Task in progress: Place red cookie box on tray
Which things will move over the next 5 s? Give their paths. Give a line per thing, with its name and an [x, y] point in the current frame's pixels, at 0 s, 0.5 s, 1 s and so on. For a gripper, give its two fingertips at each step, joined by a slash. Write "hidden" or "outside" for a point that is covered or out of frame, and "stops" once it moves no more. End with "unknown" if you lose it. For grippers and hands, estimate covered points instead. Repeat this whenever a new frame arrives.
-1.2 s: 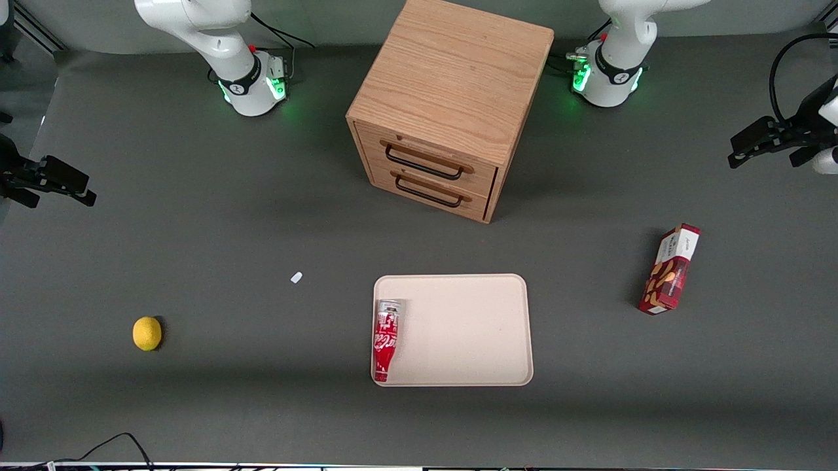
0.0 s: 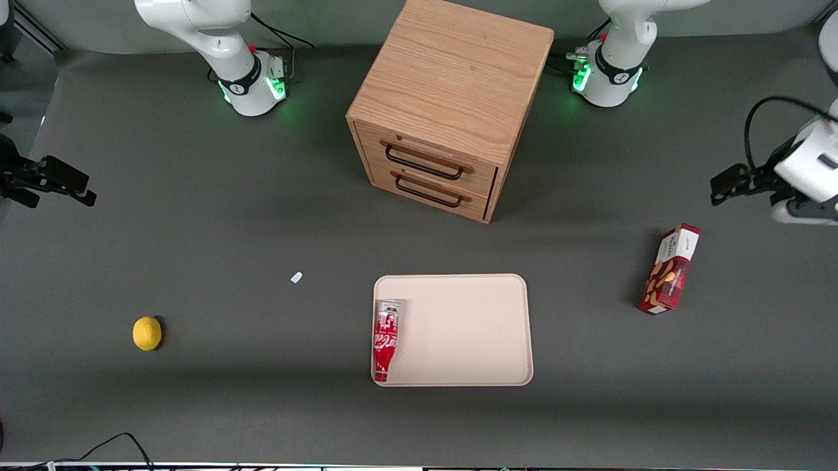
red cookie box: [669, 268] [669, 268] [669, 268] [669, 268] [668, 269] [672, 270] [691, 269] [683, 256] [642, 265] [583, 287] [524, 308]
gripper: [715, 200]/[770, 201] [691, 239]/[739, 249] [673, 260]/[715, 277] [662, 260]/[699, 276] [655, 264]/[684, 277] [664, 271]/[671, 274] [690, 271]/[696, 273] [698, 261]/[705, 262] [615, 270]/[622, 270] [533, 313]/[540, 312] [509, 316]/[514, 316]

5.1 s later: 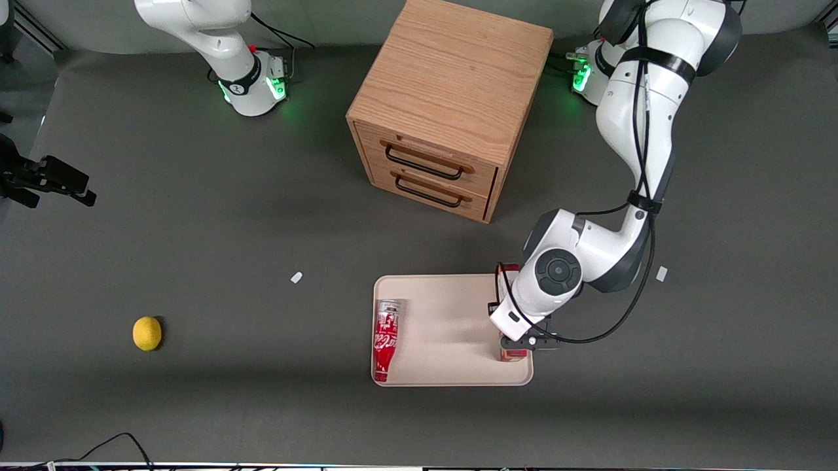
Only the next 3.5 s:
gripper: [508, 316]/[514, 316] [510, 321]/[521, 320] [496, 325]/[533, 323] [497, 330]/[535, 328] [545, 322]/[589, 316] [632, 270]/[682, 262] [710, 196]/[766, 188] [733, 150]/[792, 143]

